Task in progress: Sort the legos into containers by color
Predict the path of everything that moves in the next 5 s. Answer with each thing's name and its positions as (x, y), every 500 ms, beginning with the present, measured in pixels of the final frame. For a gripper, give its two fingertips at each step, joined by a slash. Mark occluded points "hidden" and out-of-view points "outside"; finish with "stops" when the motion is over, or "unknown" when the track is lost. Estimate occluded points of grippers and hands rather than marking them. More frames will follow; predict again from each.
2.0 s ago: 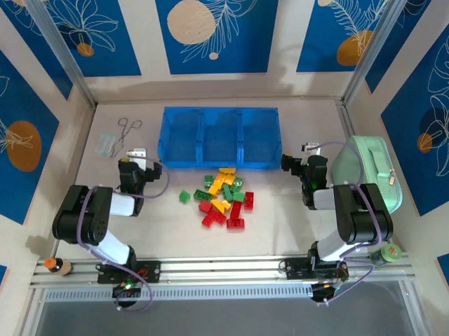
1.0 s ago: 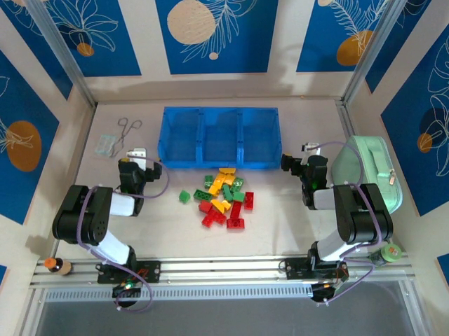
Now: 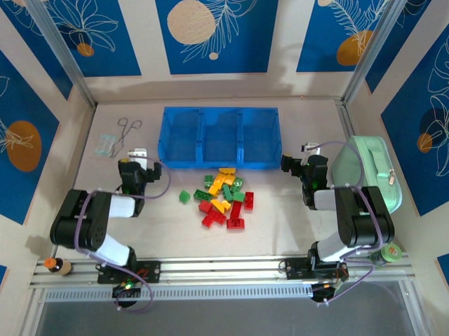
robot's left gripper: (130, 160)/(154, 160) (127, 137)/(155, 134) (157, 175)/(178, 175) (168, 193)/(186, 193) (172, 196)/(188, 196) (174, 198)/(189, 198) (175, 198)/(190, 199) (176, 198)/(186, 198) (180, 196)/(187, 196) (188, 173)/(195, 174) (197, 157)/(204, 159)
robot's right gripper: (288, 155)/(312, 156) (284, 127)/(308, 132) (258, 168)/(280, 168) (253, 178)/(274, 178) (251, 182)/(272, 182) (251, 183)/(272, 183) (251, 184)/(272, 184) (251, 184)/(271, 184) (251, 184)/(271, 184) (253, 187)/(273, 188) (255, 190)/(274, 191)

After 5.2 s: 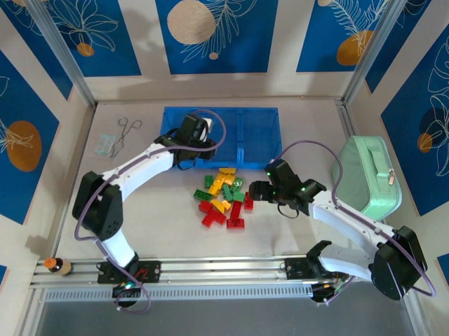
robot's left gripper: (206, 148)/(212, 149) (214, 145)/(220, 146) (218, 146)/(224, 147) (220, 146)/(226, 147) (219, 147)/(225, 148) (215, 147)/(229, 148) (209, 124)/(224, 126) (178, 180)/(191, 181) (168, 197)/(180, 197) stops
robot's right gripper: (254, 191)/(274, 192) (254, 193)/(273, 194) (254, 193)/(273, 195) (254, 194)/(273, 195) (254, 194)/(273, 195) (254, 194)/(273, 195) (253, 194)/(271, 195) (239, 194)/(255, 193) (243, 195)/(258, 194) (248, 196)/(263, 196) (244, 196)/(258, 197)

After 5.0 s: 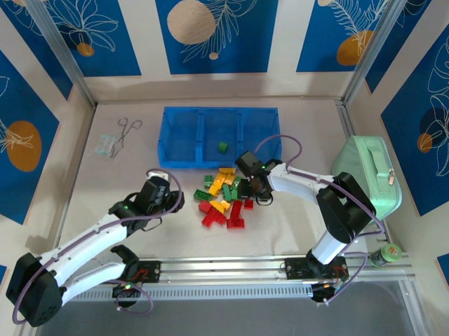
long red brick: (249, 201) (251, 202) (253, 196) (254, 189) (256, 162) (258, 137) (259, 139) (260, 144) (257, 146) (254, 147) (253, 147)
robot's left gripper: (168, 197)/(180, 196) (168, 197)/(180, 196) (166, 197)/(178, 196) (167, 197)/(178, 196) (170, 198)/(182, 198) (175, 208)/(187, 209) (178, 212)/(189, 213) (179, 213)/(190, 214) (180, 213)/(192, 215) (184, 210)/(197, 213) (196, 216)/(209, 221)
robot's right gripper: (244, 196)/(258, 197) (249, 200)/(262, 200) (251, 201)/(261, 201) (251, 181)/(259, 182) (257, 145)/(264, 146) (255, 135)/(262, 136) (254, 137)/(261, 137) (257, 144)/(263, 144) (253, 142)/(260, 142) (250, 144)/(265, 143) (252, 134)/(270, 134)

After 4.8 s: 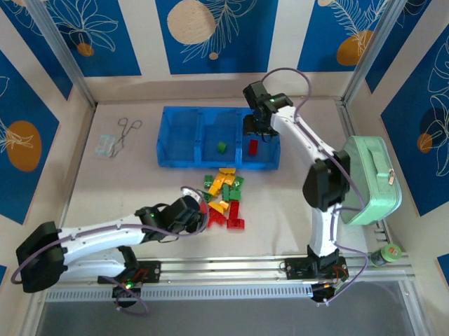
small red brick: (208, 221) hidden hidden hidden hidden hidden hidden hidden hidden hidden (256, 156)
robot's left gripper: (191, 213)/(204, 218) (198, 215)/(211, 221) (195, 215)/(210, 221) (199, 215)/(213, 220) (200, 215)/(213, 221) (207, 214)/(217, 219) (206, 208)/(214, 212) (179, 160)/(187, 160) (194, 140)/(201, 140) (251, 131)/(259, 133) (247, 135)/(266, 142)
robot's right gripper: (251, 132)/(268, 131) (258, 158)/(276, 157) (259, 170)/(277, 171) (259, 174)/(276, 175) (258, 173)/(276, 174) (260, 175)/(278, 176) (261, 177)/(278, 179) (257, 180)/(273, 181) (267, 179)/(283, 182) (272, 182)/(288, 187) (265, 185)/(282, 188)

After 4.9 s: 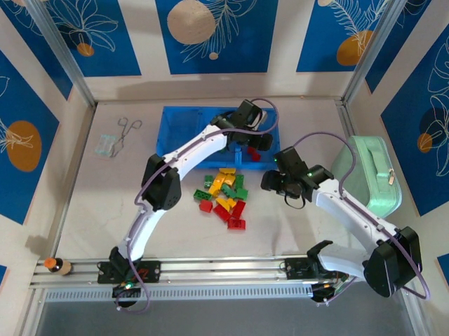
sloped yellow brick: (223, 204) (223, 204) (223, 204) (224, 204) (210, 183) (187, 141) (180, 141) (179, 152) stops
long red brick: (222, 213) (222, 213) (222, 213) (222, 213) (217, 218) stops
robot's left gripper: (248, 137)/(266, 143) (217, 133)/(237, 139) (167, 199)/(184, 198) (162, 201)/(179, 200) (157, 203)/(173, 202) (153, 205)/(169, 204) (156, 207)/(172, 206) (165, 211)/(183, 212) (191, 195)/(207, 199) (210, 185)/(221, 188) (209, 189)/(217, 193)
robot's right gripper: (268, 183)/(285, 188) (235, 186)/(250, 182) (218, 199)/(228, 192) (217, 203)/(225, 197) (215, 190)/(217, 188) (185, 133)/(188, 132) (178, 134)/(184, 132) (179, 127)/(191, 124) (223, 152)/(238, 150) (260, 184)/(276, 185) (263, 185)/(278, 187)

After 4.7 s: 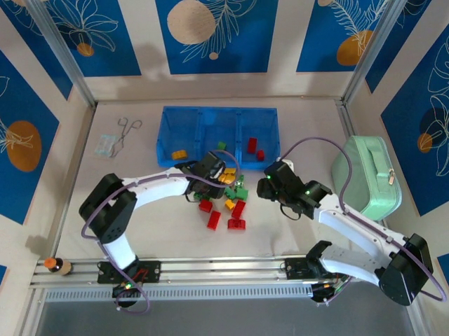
robot's left gripper: (209, 187)/(220, 191) (209, 191)/(217, 194) (211, 190)/(215, 192) (183, 159)/(188, 159) (177, 137)/(182, 137) (172, 133)/(187, 132) (197, 157)/(213, 161) (220, 190)/(233, 198) (224, 198)/(236, 205) (224, 201)/(234, 207) (224, 203)/(231, 207)

